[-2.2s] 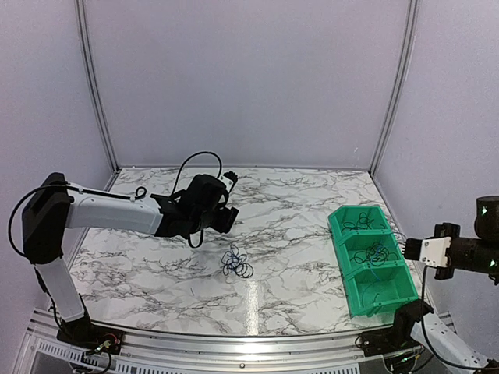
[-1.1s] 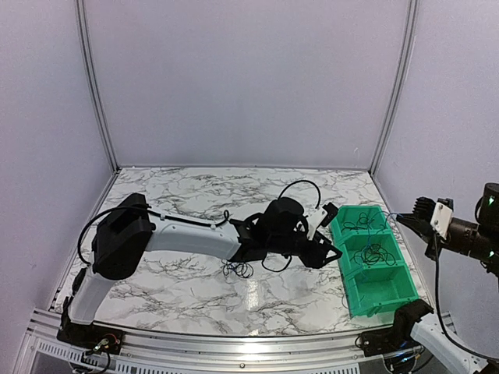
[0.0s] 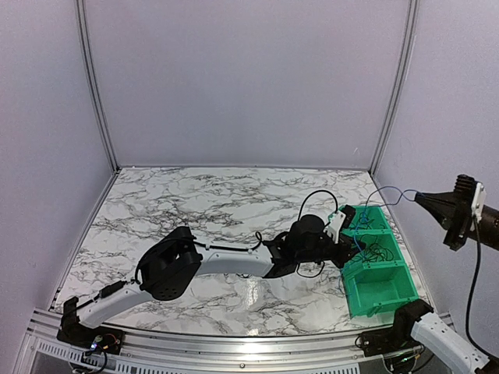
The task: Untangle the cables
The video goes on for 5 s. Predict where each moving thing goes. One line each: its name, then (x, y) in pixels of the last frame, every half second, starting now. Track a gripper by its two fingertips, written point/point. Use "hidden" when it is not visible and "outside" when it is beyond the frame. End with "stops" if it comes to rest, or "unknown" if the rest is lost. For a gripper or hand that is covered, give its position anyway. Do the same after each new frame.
blue cable: (369, 223) (373, 234) (377, 237) (375, 254) (372, 272) (371, 282) (371, 284) (371, 287) (377, 293) stops
robot's left gripper: (363, 247)/(364, 247) (337, 250)/(349, 256) (313, 238)/(326, 244) (292, 237)/(306, 241) (284, 239)/(298, 243) (277, 238)/(292, 242) (276, 237)/(290, 241) (276, 240)/(290, 243) (277, 245)/(291, 249) (281, 251)/(294, 255) (252, 235)/(268, 240)
robot's right gripper: (415, 196)/(415, 195) (413, 204)/(413, 203) (411, 213)/(411, 212) (416, 230)/(416, 230) (408, 255)/(408, 255) (396, 272)/(396, 272) (392, 275)/(392, 274) (379, 282)/(379, 281) (388, 291)/(388, 291) (395, 287)/(392, 275) (375, 245)/(377, 228)

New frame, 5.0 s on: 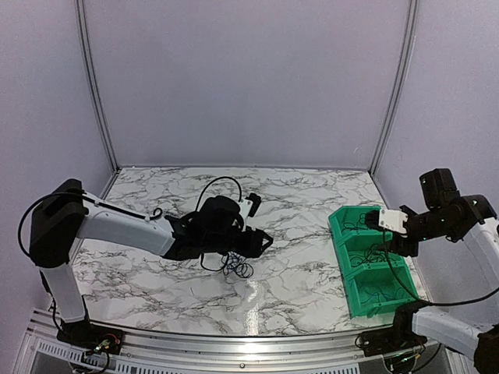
blue cable: (233, 260) (233, 260) (233, 260) (233, 261) (232, 261) (234, 231) (237, 228) (222, 230) (214, 203) (207, 190) (214, 195)
black cable: (240, 267) (240, 267) (240, 267) (240, 267) (239, 267) (240, 245) (243, 240) (229, 253) (212, 248) (213, 234) (219, 237)
robot's left gripper: (256, 236)/(271, 241) (213, 247)/(226, 250) (216, 256)/(226, 259) (214, 246)/(227, 248) (221, 258)/(222, 259) (226, 212)/(226, 213) (228, 216)/(228, 216) (218, 203)/(219, 203) (192, 172)/(192, 172) (198, 176)/(198, 176) (212, 189)/(213, 189)
robot's right gripper: (377, 248)/(379, 230) (326, 235)/(328, 222) (299, 244)/(299, 232) (299, 245)/(300, 233) (300, 247)/(301, 234) (273, 190)/(275, 178) (239, 215)/(240, 206) (232, 233)/(232, 233) (241, 256)/(241, 256) (258, 193)/(262, 183) (235, 224)/(234, 214)

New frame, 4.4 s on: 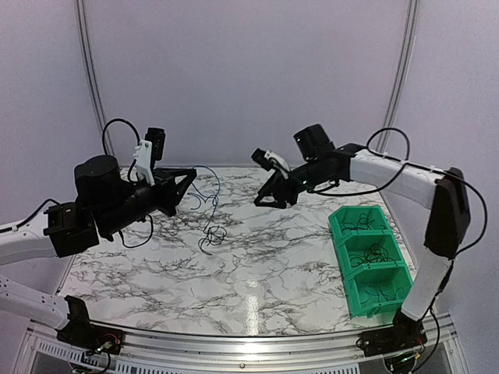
blue cable: (206, 189) (213, 194) (220, 199) (224, 204) (229, 206) (241, 206) (268, 159) (309, 154) (342, 173) (363, 224) (375, 205)
black cable: (212, 234) (218, 237) (224, 240) (228, 244) (232, 248) (234, 249) (250, 261) stops
robot's left gripper: (195, 173)/(195, 173) (211, 189)/(212, 190) (215, 187)/(216, 187) (216, 193)/(217, 193) (222, 199)/(229, 201) (239, 228)/(240, 228) (242, 239)/(242, 239) (241, 235)/(246, 236) (235, 215)/(247, 217) (227, 216)/(240, 219) (225, 220)/(239, 224)
robot's right gripper: (255, 205)/(259, 196) (237, 218)/(237, 207) (228, 233)/(228, 221) (231, 210)/(233, 203) (231, 205)/(231, 205) (239, 195)/(239, 194) (297, 108)/(297, 108) (343, 98)/(343, 98) (354, 159)/(354, 159) (375, 221)/(375, 221) (391, 211)/(391, 211)

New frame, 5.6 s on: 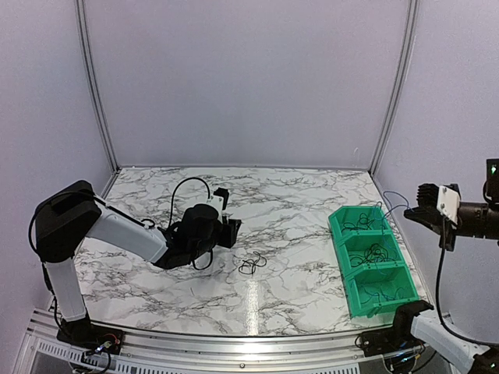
blue cable: (386, 214) (381, 260) (373, 285) (372, 291) stops
black cable: (250, 263) (250, 263) (250, 263) (250, 263) (250, 263) (250, 263) (250, 263) (250, 260) (250, 260) (250, 257) (254, 239)
robot's left gripper: (226, 219)/(239, 222) (225, 224)/(239, 227) (222, 229)/(236, 233) (228, 237)/(241, 241) (229, 246)/(241, 249) (207, 248)/(221, 251) (198, 256)/(212, 258) (214, 262)/(227, 264) (230, 264)/(242, 263) (242, 253)/(246, 252) (220, 249)/(220, 249)
robot's right gripper: (405, 213)/(405, 213) (396, 256)/(397, 255) (388, 279)/(388, 274) (390, 269)/(390, 251) (357, 230)/(359, 215) (278, 248)/(277, 239) (256, 263)/(253, 249) (255, 259)/(255, 257) (255, 258)/(255, 257) (256, 260)/(256, 260) (284, 218)/(284, 217)

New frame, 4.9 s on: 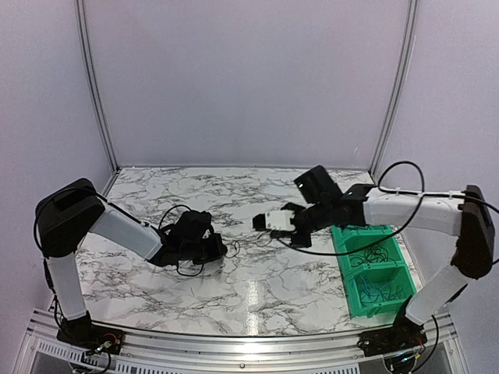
black cable: (251, 244) (272, 209) (302, 197) (333, 220) (349, 244) (350, 248) (352, 249) (352, 249) (358, 246) (369, 247) (367, 255)
robot's left gripper: (225, 249)/(226, 249) (223, 237)/(223, 236) (249, 217)/(249, 217) (305, 222)/(305, 222) (322, 238)/(322, 239) (323, 239)/(324, 239) (328, 240)/(328, 240) (328, 241)/(328, 241) (317, 244)/(323, 246) (294, 249)/(301, 251) (275, 239)/(283, 241)
robot's right gripper: (274, 235)/(274, 235) (325, 178)/(325, 177) (364, 173)/(364, 173) (382, 232)/(382, 232) (373, 236)/(383, 220) (345, 240)/(349, 224) (334, 237)/(337, 229) (333, 238)/(335, 232) (341, 230)/(341, 230) (372, 239)/(372, 239) (374, 232)/(380, 220)

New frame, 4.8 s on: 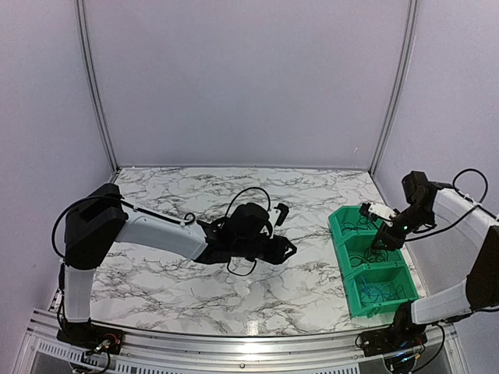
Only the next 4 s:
black cable: (369, 255) (364, 256) (359, 257) (357, 257) (357, 257) (358, 257) (365, 256) stops
robot's left gripper: (287, 248)/(295, 250) (243, 209)/(253, 210) (199, 195)/(212, 200) (159, 198)/(175, 203) (157, 216)/(172, 224) (161, 217)/(175, 225) (163, 218)/(177, 226) (163, 218)/(177, 226) (159, 209)/(175, 217)
robot's right gripper: (373, 246)/(378, 237) (378, 233)/(384, 221) (364, 199)/(370, 189) (329, 238)/(330, 225) (336, 256)/(336, 244) (341, 259)/(341, 259) (368, 258)/(368, 257) (367, 248)/(367, 238) (366, 190)/(371, 182)

